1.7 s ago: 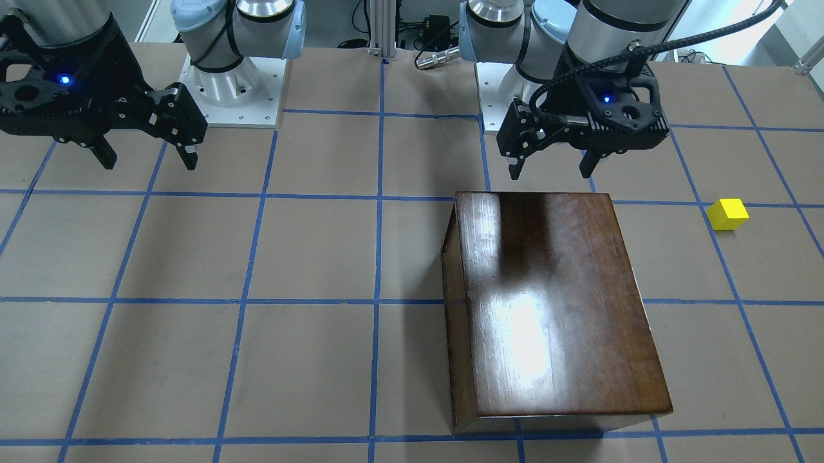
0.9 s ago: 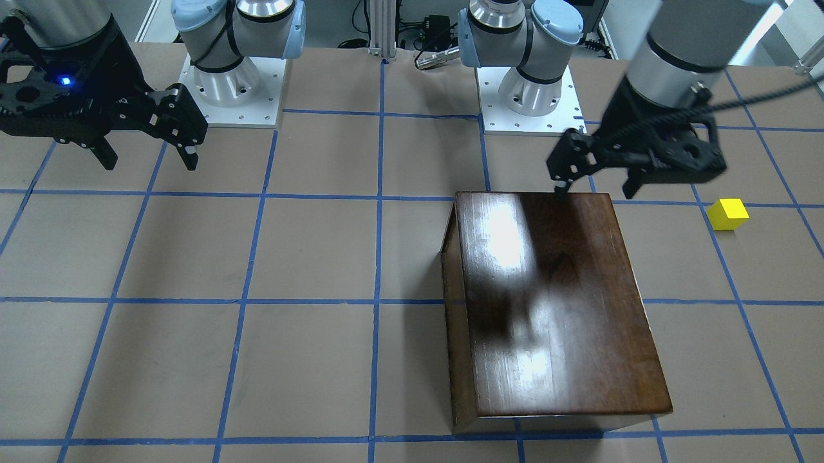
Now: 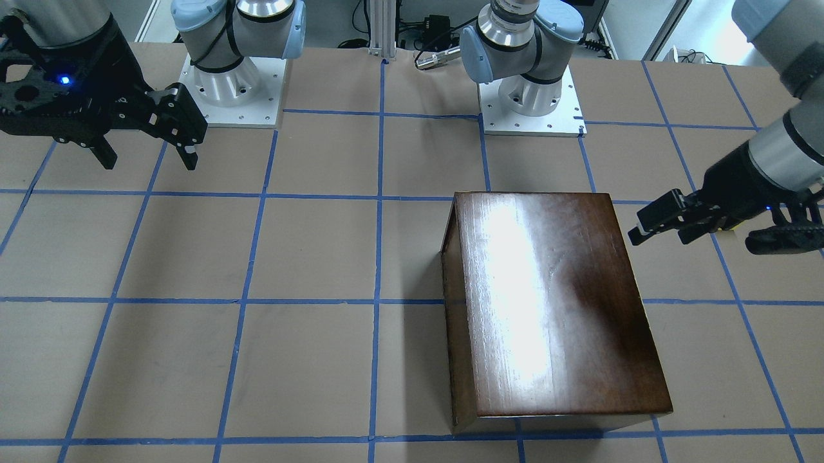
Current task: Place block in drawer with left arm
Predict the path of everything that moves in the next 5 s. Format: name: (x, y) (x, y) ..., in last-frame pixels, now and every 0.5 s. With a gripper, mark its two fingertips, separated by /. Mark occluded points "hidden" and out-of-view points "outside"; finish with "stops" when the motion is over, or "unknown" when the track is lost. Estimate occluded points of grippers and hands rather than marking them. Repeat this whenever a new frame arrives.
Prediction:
wooden drawer: hidden hidden hidden hidden hidden hidden hidden (615, 305) (625, 305) (636, 305) (644, 306)
robot's left gripper: (695, 253)/(650, 249) (696, 280)/(655, 273) (675, 291)/(637, 285) (662, 299)/(627, 293) (659, 304)/(624, 298) (657, 307)/(623, 301) (661, 311)/(627, 305) (672, 308)/(635, 303) (689, 302)/(655, 298) (699, 298)/(666, 296) (708, 294)/(677, 294)

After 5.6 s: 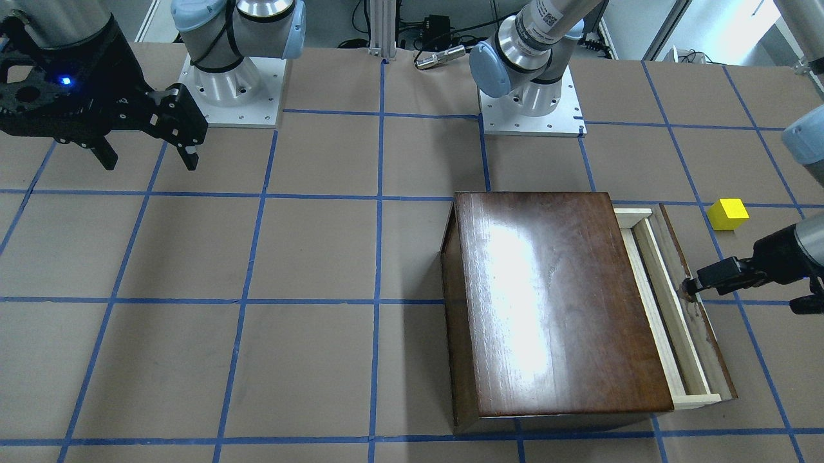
robot's left gripper: (714, 291)/(683, 291) (720, 288)/(689, 288) (759, 261)/(722, 253) (791, 232)/(752, 206) (772, 223)/(742, 188) (757, 227)/(735, 193) (742, 223)/(725, 190) (737, 228)/(720, 195) (733, 231)/(717, 198) stops

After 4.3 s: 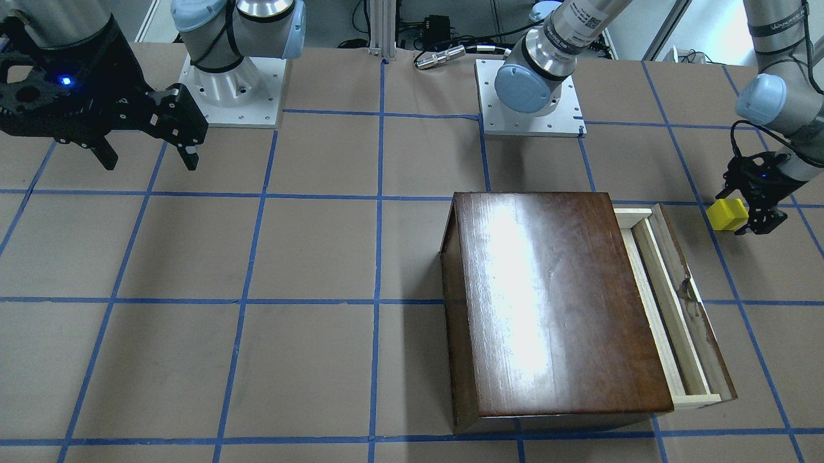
yellow block: (727, 213) (727, 213) (726, 214) (725, 215) (738, 210) (754, 204) (769, 198) (723, 220) (684, 244) (675, 269) (669, 280)
robot's left gripper: (735, 233)/(718, 200) (734, 235)/(716, 203) (729, 234)/(715, 207) (726, 231)/(716, 212) (731, 228)/(720, 209) (746, 224)/(735, 204) (769, 219)/(756, 194) (725, 241)/(713, 213) (683, 268)/(671, 238) (674, 290)/(663, 261) (670, 301)/(660, 271)

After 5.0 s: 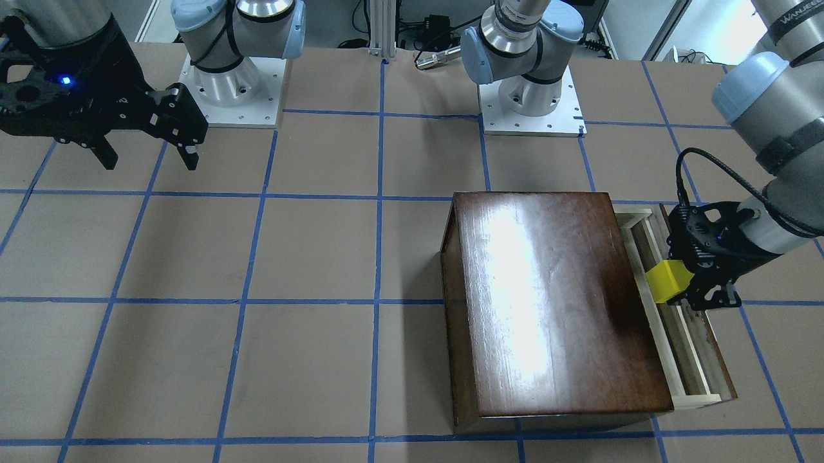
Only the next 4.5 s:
yellow block: (668, 280) (664, 283) (659, 285) (654, 288) (648, 292) stops
robot's left gripper: (669, 301)/(659, 271) (661, 302)/(651, 273) (655, 307)/(646, 277) (658, 312)/(645, 271) (671, 300)/(652, 248) (676, 247)/(645, 193) (604, 208)/(557, 162) (587, 197)/(528, 170) (598, 173)/(533, 165) (613, 194)/(547, 193)

